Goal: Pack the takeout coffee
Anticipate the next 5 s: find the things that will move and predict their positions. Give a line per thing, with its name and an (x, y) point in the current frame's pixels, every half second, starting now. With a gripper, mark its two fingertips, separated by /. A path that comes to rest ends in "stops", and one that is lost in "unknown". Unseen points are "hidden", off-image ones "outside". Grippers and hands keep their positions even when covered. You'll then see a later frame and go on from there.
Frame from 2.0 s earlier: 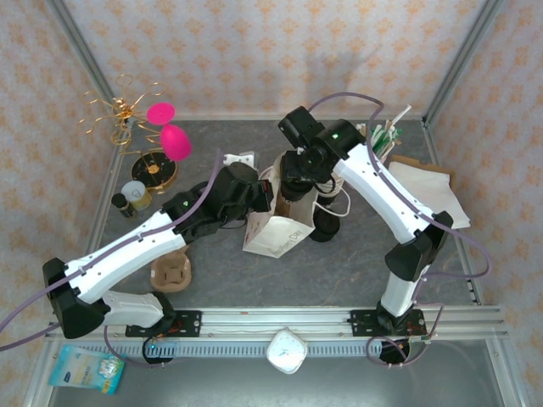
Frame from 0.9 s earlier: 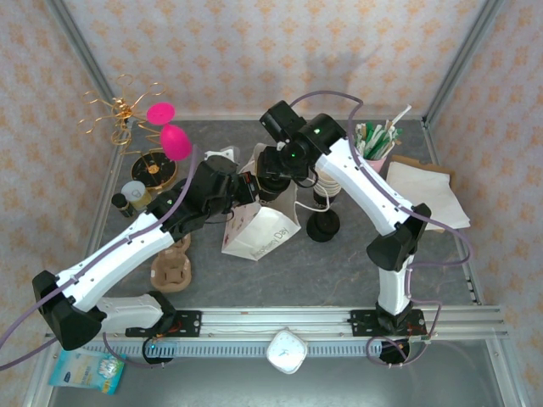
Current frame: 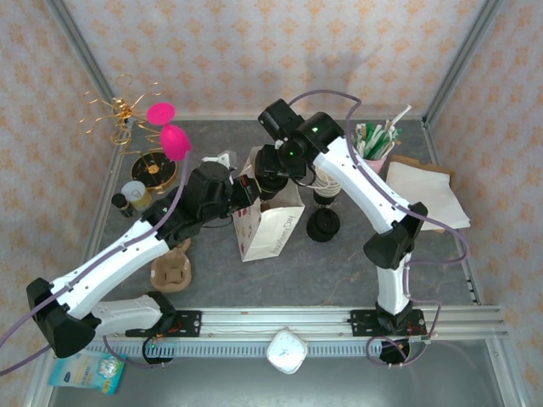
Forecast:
black lidded coffee cup: (270, 186) (273, 192) (273, 196) (275, 201) (271, 201) (274, 201) (273, 201) (272, 200) (271, 201) stops
robot's left gripper: (258, 186)/(258, 185) (253, 189)/(254, 188) (253, 189)/(253, 189) (248, 189)/(248, 189) (244, 190)/(245, 190) (241, 190)/(242, 190) (246, 191)/(246, 191) (247, 191)/(247, 191) (246, 191)/(247, 191) (240, 193)/(246, 191) (234, 194)/(241, 192)
robot's right gripper: (263, 172)/(283, 174) (268, 178)/(288, 179) (267, 181)/(287, 182) (268, 189)/(288, 189) (264, 187)/(284, 187) (269, 187)/(289, 189) (265, 189)/(285, 190) (266, 185)/(285, 185) (264, 188)/(282, 187) stops

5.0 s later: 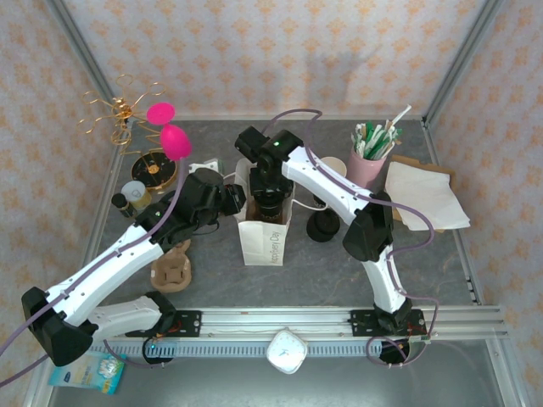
black lidded coffee cup: (269, 203) (266, 204) (266, 204) (265, 204) (264, 204) (263, 204) (263, 204) (262, 205) (261, 206) stops
robot's left gripper: (234, 194)/(241, 192) (234, 194)/(241, 192) (236, 194)/(241, 193) (235, 195)/(242, 193) (233, 195)/(241, 193) (232, 195)/(241, 192) (232, 195)/(241, 192) (231, 195)/(242, 192) (231, 195)/(242, 192) (224, 192)/(241, 188) (222, 192)/(236, 190)
robot's right gripper: (260, 191)/(279, 189) (257, 193)/(276, 191) (257, 193)/(275, 190) (255, 192)/(273, 190) (253, 190)/(271, 188) (253, 190)/(271, 187) (253, 190)/(271, 188) (253, 190)/(271, 188) (252, 190)/(272, 188) (251, 191)/(272, 189) (245, 192)/(271, 189)

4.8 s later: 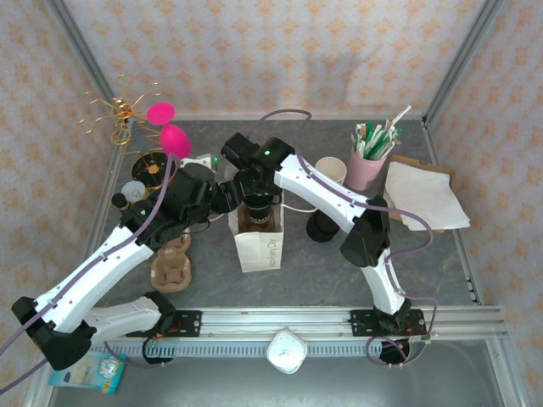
robot's left gripper: (221, 192)/(238, 188) (224, 193)/(235, 190) (226, 192)/(234, 191) (227, 192)/(234, 190) (227, 190)/(234, 189) (229, 187)/(234, 186) (225, 185)/(230, 184) (220, 186)/(230, 184) (215, 181)/(233, 177) (211, 167)/(233, 166) (196, 156)/(218, 154)
robot's right gripper: (246, 192)/(269, 189) (244, 192)/(272, 188) (242, 192)/(271, 188) (247, 200)/(273, 196) (243, 195)/(273, 191) (245, 191)/(275, 188) (244, 188)/(270, 186) (250, 174)/(273, 173) (283, 145)/(310, 148) (344, 136)/(367, 149) (369, 149)/(384, 164)

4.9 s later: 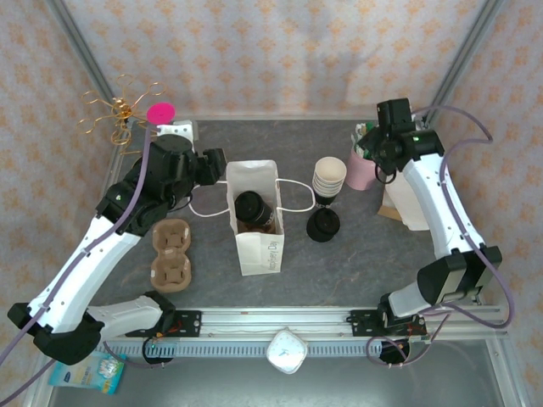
robot's left gripper: (196, 155)/(218, 153) (199, 155)/(220, 153) (208, 171)/(227, 169) (217, 186)/(228, 183) (222, 185)/(225, 184) (229, 185)/(230, 185) (227, 182)/(228, 182) (223, 186)/(224, 186) stops
robot's right gripper: (368, 144)/(384, 160) (363, 142)/(376, 156) (290, 121)/(305, 128) (241, 166)/(254, 167) (242, 183)/(251, 183) (244, 199)/(250, 199) (249, 198)/(254, 198) (261, 194)/(265, 194) (264, 192)/(271, 193) (251, 199)/(259, 198) (267, 193)/(274, 192)

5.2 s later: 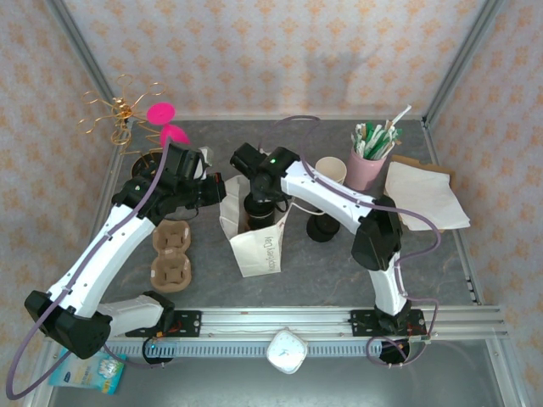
robot's left gripper: (222, 190)/(222, 190) (222, 190)/(222, 189) (221, 190)/(222, 190) (221, 191)/(222, 190) (217, 191)/(225, 189) (209, 190)/(224, 187) (208, 161)/(227, 157) (220, 139)/(240, 134) (225, 133)/(245, 128) stops
robot's right gripper: (269, 194)/(275, 194) (256, 193)/(262, 192) (261, 195)/(265, 195) (261, 192)/(267, 191) (255, 191)/(262, 190) (252, 175)/(261, 175) (295, 119)/(311, 126) (360, 131)/(378, 139) (368, 158)/(379, 163) (364, 149)/(372, 153) (367, 149)/(371, 151)

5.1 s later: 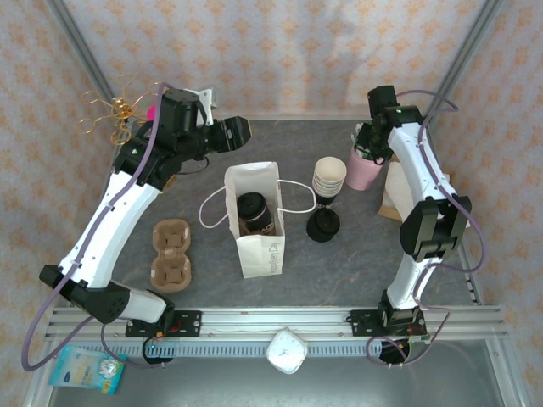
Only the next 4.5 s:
green wrapped straw: (362, 144) (345, 141) (328, 138) (310, 136) (283, 166) hidden hidden hidden hidden hidden
robot's left gripper: (226, 131)/(246, 127) (225, 130)/(245, 127) (215, 156)/(235, 154) (199, 169)/(220, 168) (192, 172)/(214, 171) (200, 173)/(222, 172) (211, 162)/(235, 165) (218, 162)/(242, 169) stops
robot's right gripper: (367, 150)/(370, 152) (369, 148)/(369, 148) (388, 132)/(388, 132) (333, 135)/(333, 135) (296, 179)/(296, 179) (267, 169)/(284, 167) (402, 158)/(419, 176) (410, 209)/(418, 236) (416, 208)/(418, 231) (420, 209)/(421, 215)

